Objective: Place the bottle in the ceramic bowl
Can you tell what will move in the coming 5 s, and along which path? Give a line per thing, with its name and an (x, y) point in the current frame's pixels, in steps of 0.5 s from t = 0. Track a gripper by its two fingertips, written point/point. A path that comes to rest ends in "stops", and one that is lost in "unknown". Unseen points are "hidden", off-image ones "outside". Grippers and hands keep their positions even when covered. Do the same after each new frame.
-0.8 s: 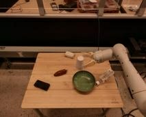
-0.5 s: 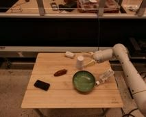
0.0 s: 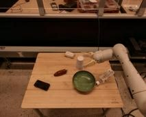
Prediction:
clear plastic bottle: (105, 77) (105, 77) (105, 77) (105, 77) (105, 77) (105, 77) (105, 77) (105, 77) (104, 76) (104, 74) (104, 71)
robot's right gripper: (83, 65)/(84, 55) (83, 65)/(84, 55) (84, 65)/(84, 55) (95, 68)/(94, 57) (105, 72)/(102, 60) (107, 72)/(103, 60) (108, 74)/(104, 62) (107, 76)/(100, 66) (106, 80)/(98, 71) (103, 77)/(100, 73) (105, 71)/(105, 70)

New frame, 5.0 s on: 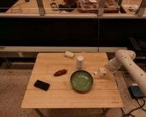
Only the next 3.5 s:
clear plastic bottle: (104, 71) (98, 66) (91, 63) (83, 67) (79, 74) (79, 77) stops
robot's right gripper: (105, 71)/(105, 70) (98, 67)/(98, 66) (90, 62)/(90, 61) (85, 65)/(85, 64) (79, 73)/(79, 72) (82, 79)/(79, 73) (83, 83)/(77, 69) (84, 83)/(78, 70)

